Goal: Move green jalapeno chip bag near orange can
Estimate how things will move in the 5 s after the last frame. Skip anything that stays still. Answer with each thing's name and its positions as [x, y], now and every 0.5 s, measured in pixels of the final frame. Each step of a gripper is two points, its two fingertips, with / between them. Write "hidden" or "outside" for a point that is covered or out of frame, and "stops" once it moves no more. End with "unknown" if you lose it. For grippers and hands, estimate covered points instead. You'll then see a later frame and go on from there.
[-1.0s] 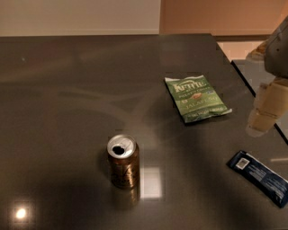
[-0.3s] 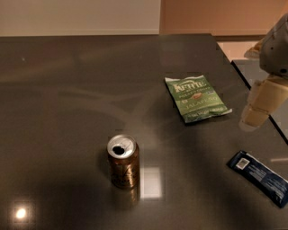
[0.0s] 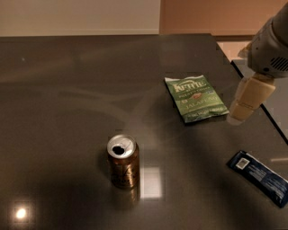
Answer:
green jalapeno chip bag: [197, 99] [197, 99] [197, 99] [197, 99] [197, 99] [197, 98] [196, 97] [196, 95] [194, 91] [188, 97] [179, 105]
robot gripper: [233, 121]/[239, 54] [220, 118]/[235, 60] [211, 117]/[231, 65] [205, 116]/[227, 71] [202, 118]/[222, 78] [199, 120]/[217, 86] [196, 120]/[211, 94] [195, 117]/[206, 100] [197, 111]/[201, 105] [194, 116]/[197, 110] [189, 126]/[192, 119]

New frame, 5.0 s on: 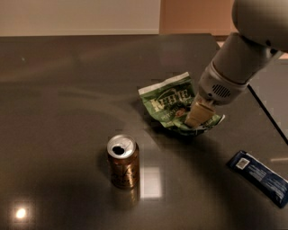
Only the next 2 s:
green jalapeno chip bag: [179, 105] [169, 119] [159, 132] [153, 136] [149, 135]
robot gripper: [189, 126]/[192, 119] [182, 139]/[185, 131] [176, 152]/[179, 144] [170, 156]/[173, 148] [166, 155]/[169, 147]

